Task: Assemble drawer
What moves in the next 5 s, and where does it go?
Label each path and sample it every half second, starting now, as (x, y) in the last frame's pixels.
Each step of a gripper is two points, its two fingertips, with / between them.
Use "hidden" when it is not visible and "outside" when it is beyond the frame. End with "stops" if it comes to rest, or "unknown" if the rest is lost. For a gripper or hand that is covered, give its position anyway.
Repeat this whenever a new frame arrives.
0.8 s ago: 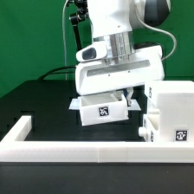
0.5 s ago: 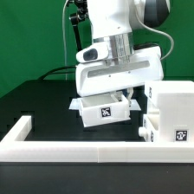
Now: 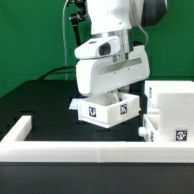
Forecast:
white drawer with knob: (109, 109) (116, 109) (121, 110) (127, 111) (133, 112) (135, 112) (138, 112) (140, 112) (140, 112) (141, 112) (145, 112)
gripper: (119, 106)/(120, 106) (115, 106)/(116, 106) (114, 108)/(114, 107) (122, 109)/(121, 109) (122, 110)/(122, 109) (131, 110)/(131, 109) (130, 110)/(130, 109) (128, 96)/(125, 90) (111, 101)/(108, 93) (109, 111)/(106, 102) (126, 118)/(124, 106)

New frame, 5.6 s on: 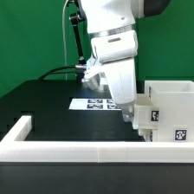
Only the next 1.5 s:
white drawer with knob: (151, 112) (159, 111) stops
gripper: (128, 119)/(125, 108) (135, 118)/(128, 109) (135, 119)/(129, 109) (131, 120)/(126, 109)

